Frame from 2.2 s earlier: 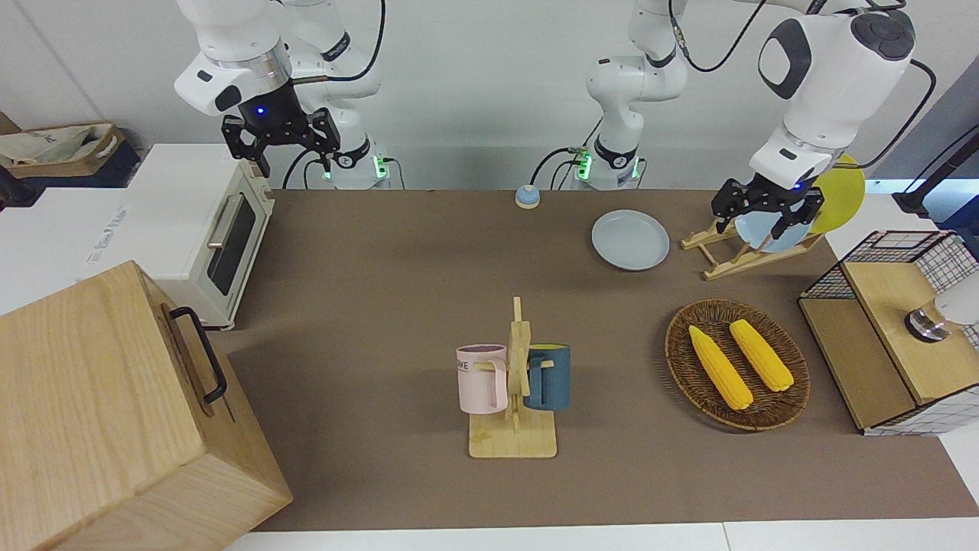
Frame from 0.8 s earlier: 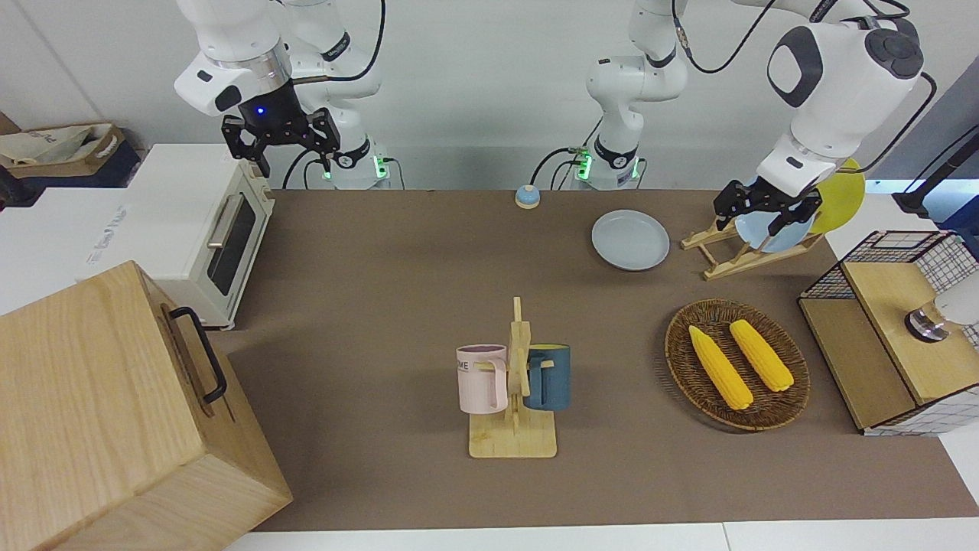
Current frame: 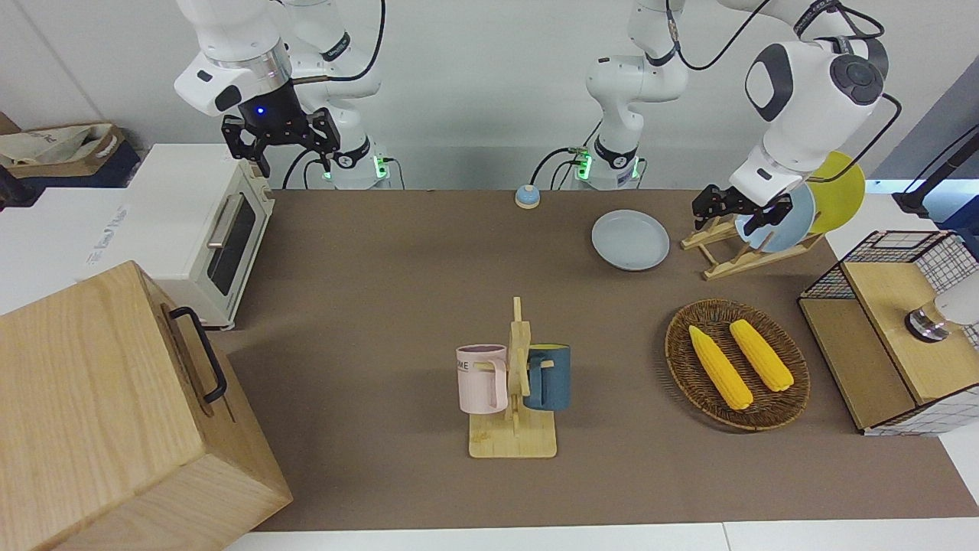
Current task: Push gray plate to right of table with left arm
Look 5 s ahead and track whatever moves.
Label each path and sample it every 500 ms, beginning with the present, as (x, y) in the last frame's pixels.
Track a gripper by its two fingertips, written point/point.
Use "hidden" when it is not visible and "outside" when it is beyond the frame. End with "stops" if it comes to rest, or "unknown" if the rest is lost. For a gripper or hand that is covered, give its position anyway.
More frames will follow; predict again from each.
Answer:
robot's left gripper: (700, 225)/(745, 230) (692, 233)/(734, 237) (677, 235)/(717, 239) (664, 238)/(702, 242) (654, 245)/(692, 248) (650, 248)/(686, 252) (646, 250)/(682, 254) (645, 253)/(680, 257) (648, 259)/(674, 261) (658, 261)/(661, 262) (658, 261)/(660, 261)

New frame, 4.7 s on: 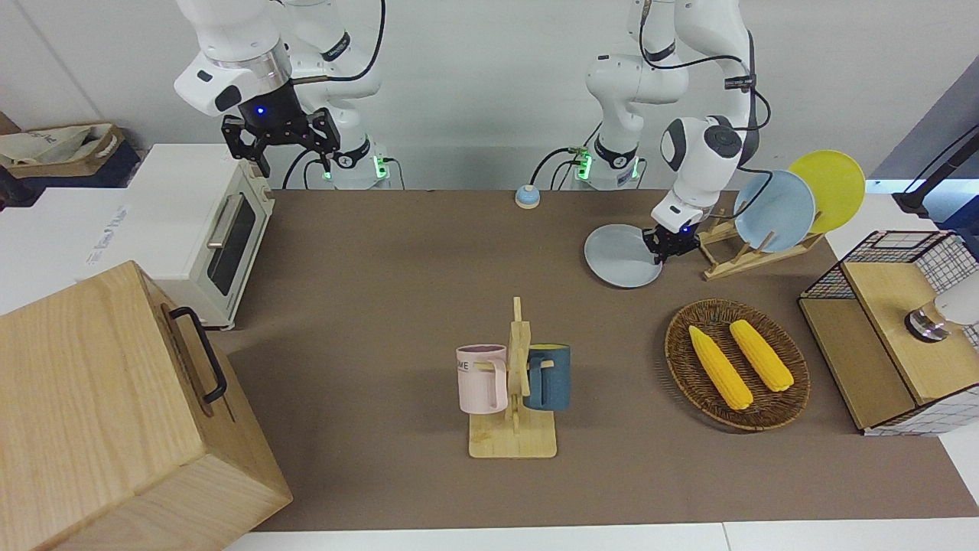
gray plate: (623, 256) (620, 257) (617, 259) (609, 259) (585, 259) (562, 260) (537, 264) (516, 266) (495, 267) (474, 268) (464, 268)
robot's left gripper: (658, 261)/(661, 262) (658, 261)/(660, 261) (647, 261)/(648, 261) (630, 260)/(631, 260) (610, 257)/(612, 257) (590, 258)/(592, 257) (568, 260)/(570, 260) (548, 261)/(549, 261) (519, 260)/(521, 260) (495, 258)/(497, 258) (475, 258)/(476, 257)

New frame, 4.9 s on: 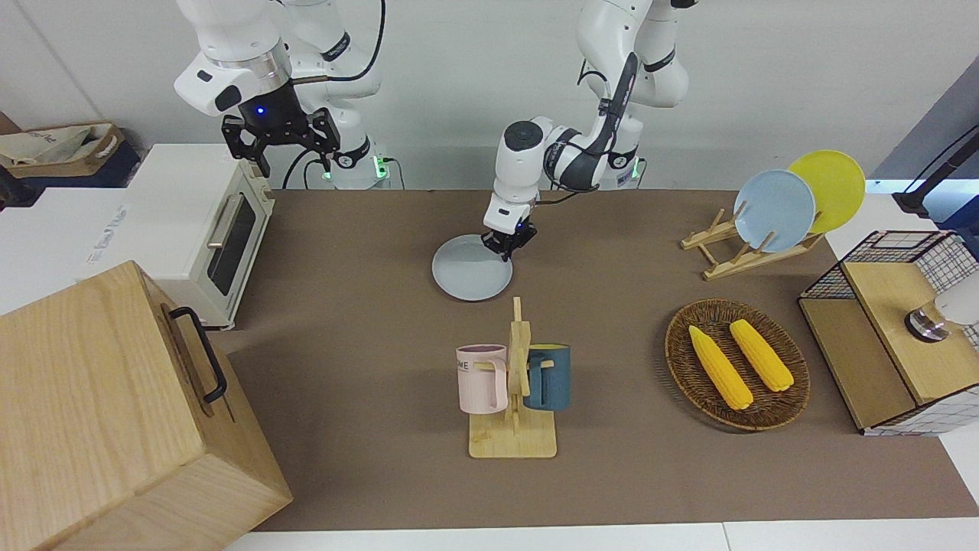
gray plate: (471, 268) (445, 269) (420, 271) (405, 271) stops
robot's left gripper: (480, 257)/(481, 257) (463, 260)/(464, 259) (448, 259)/(449, 258) (438, 259)/(439, 258) (436, 260)/(438, 259) (425, 265)/(448, 256) (419, 264)/(452, 250) (437, 266)/(471, 250) (479, 266)/(518, 250) (537, 262)/(580, 250) (616, 260)/(664, 252)

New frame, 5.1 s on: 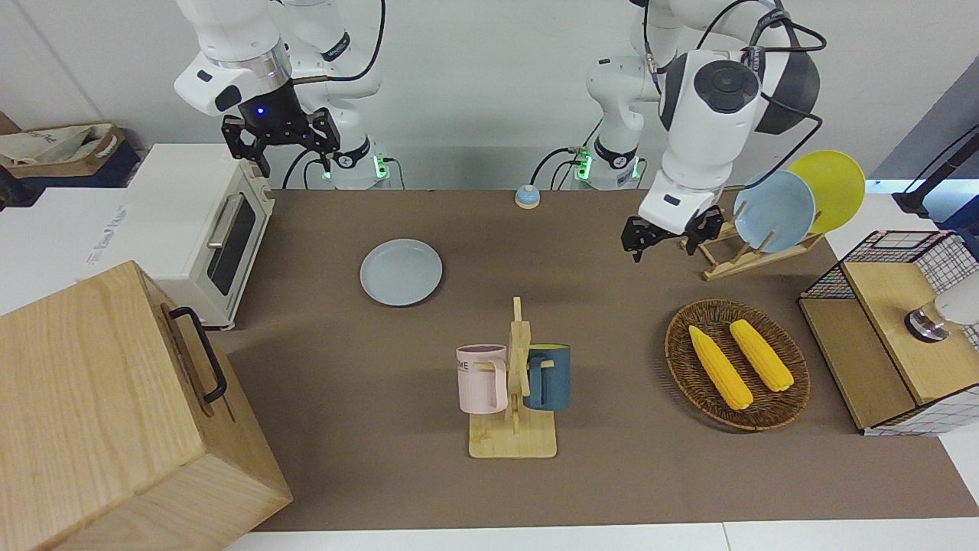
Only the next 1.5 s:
robot's left gripper: (638, 258)/(687, 251) (702, 248)/(751, 243) (732, 235)/(778, 234) (729, 221)/(778, 223)

